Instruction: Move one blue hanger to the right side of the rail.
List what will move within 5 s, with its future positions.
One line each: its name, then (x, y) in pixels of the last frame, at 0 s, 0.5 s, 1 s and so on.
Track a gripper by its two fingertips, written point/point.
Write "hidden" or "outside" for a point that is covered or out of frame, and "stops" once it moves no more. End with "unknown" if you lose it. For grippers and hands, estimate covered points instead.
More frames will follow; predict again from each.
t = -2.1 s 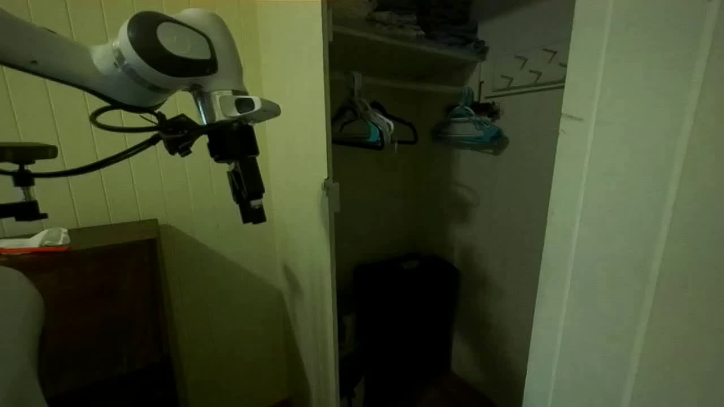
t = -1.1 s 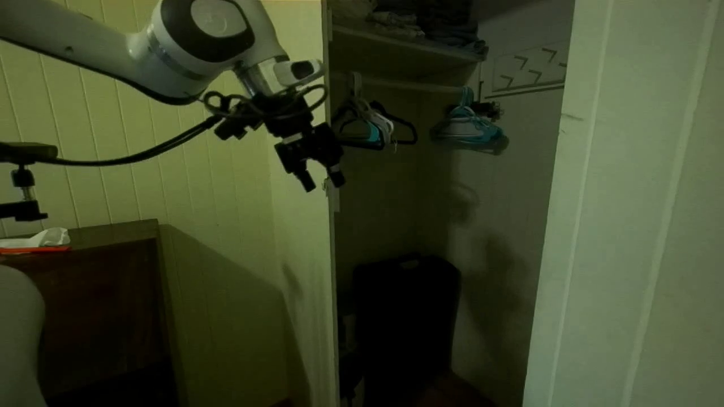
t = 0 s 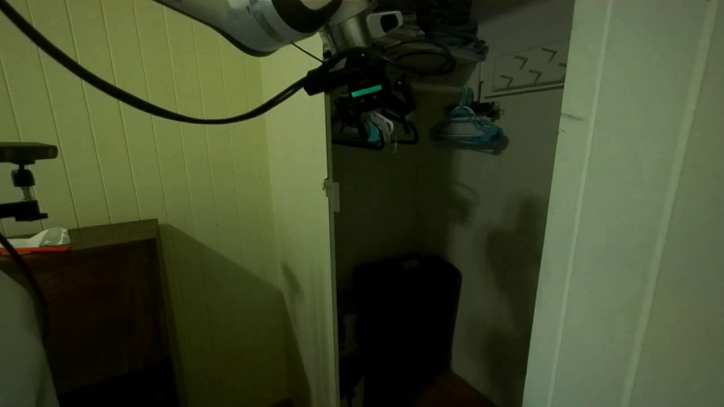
gripper: (409, 131)/(370, 140) (406, 139)/(367, 146) (391, 130)/(356, 133) (396, 131)/(362, 134) (396, 130)/(363, 133) (395, 129)/(362, 133) (390, 128)/(360, 134) (385, 129)/(367, 133) (385, 129)/(370, 133) (383, 131)/(370, 135) (377, 133)/(369, 135)

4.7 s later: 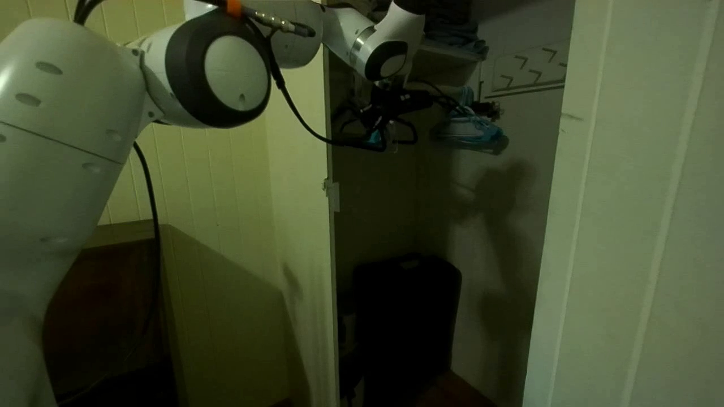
blue plastic hanger: (364, 120) (364, 120) (363, 120) (362, 118) (361, 112) (369, 102) (382, 91) (382, 88) (393, 80) (407, 70) (422, 61)
gripper: (381, 132)/(370, 135) (376, 134)/(369, 135) (374, 135)/(372, 135) (368, 130)/(366, 131) (374, 112)/(372, 112) (381, 97)/(379, 97) (398, 83)/(396, 84) (392, 86)/(390, 86) (398, 64)/(396, 63) (402, 41)/(399, 41) (433, 42)/(429, 43)

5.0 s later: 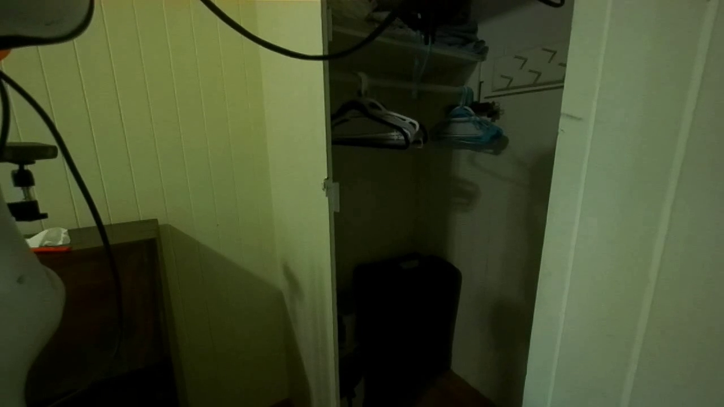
blue plastic hanger: (422, 61) (428, 74) (434, 87) (442, 97) (451, 104) (463, 110) (458, 108) (445, 105) (430, 105) (423, 104) (418, 105)
gripper: (433, 42)/(429, 43) (449, 75)/(446, 76) (464, 76)/(462, 78) (450, 71)/(447, 72) (471, 75)/(468, 75) (488, 85)/(485, 86) (476, 92)/(473, 93) (468, 96)/(466, 97) (454, 101)/(452, 103) (441, 94)/(439, 96) (429, 102)/(427, 104)

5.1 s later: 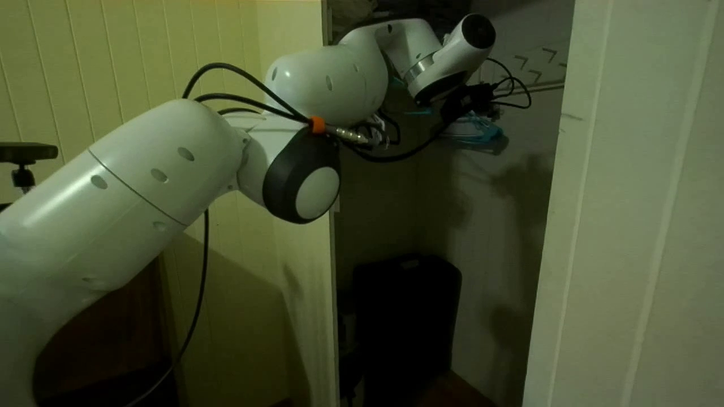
blue plastic hanger: (416, 105) (411, 110) (405, 113) (401, 112) (397, 112) (394, 111) (391, 111) (391, 110) (392, 110) stops
gripper: (428, 105)/(427, 106) (426, 114)/(424, 115) (418, 123)/(416, 124) (413, 121)/(412, 122) (410, 122)/(408, 123) (406, 121)/(404, 122) (405, 121)/(403, 122) (399, 116)/(397, 117) (400, 115)/(398, 116) (404, 118)/(402, 118) (407, 126)/(405, 127)

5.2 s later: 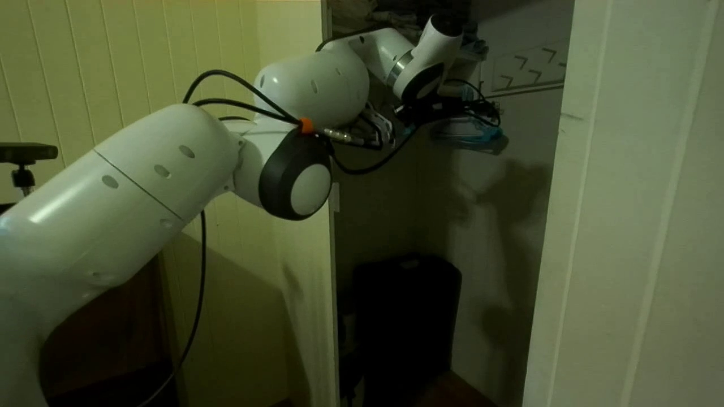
blue plastic hanger: (396, 113) (395, 111) (391, 110) (391, 110) (390, 113) (385, 114) (379, 115) stops
gripper: (409, 126)/(407, 126) (408, 121)/(406, 122) (404, 118)/(402, 119) (405, 118)/(403, 119) (401, 123)/(399, 123) (398, 126)/(396, 127) (397, 127)/(395, 127) stops

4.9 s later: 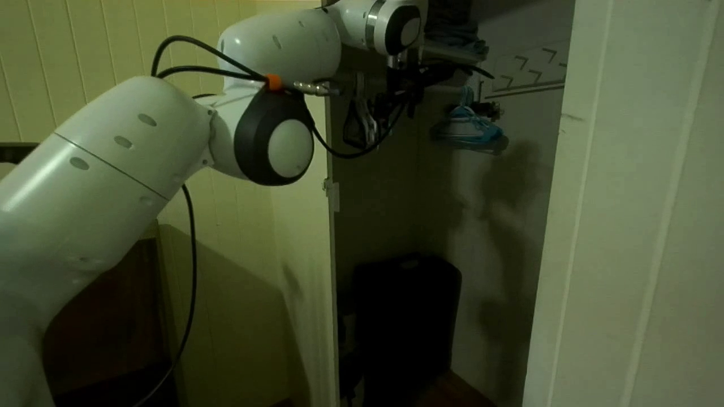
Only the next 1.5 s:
gripper: (411, 118)/(387, 128) (435, 97)/(407, 109) (446, 42)/(414, 59) (396, 0)/(360, 26)

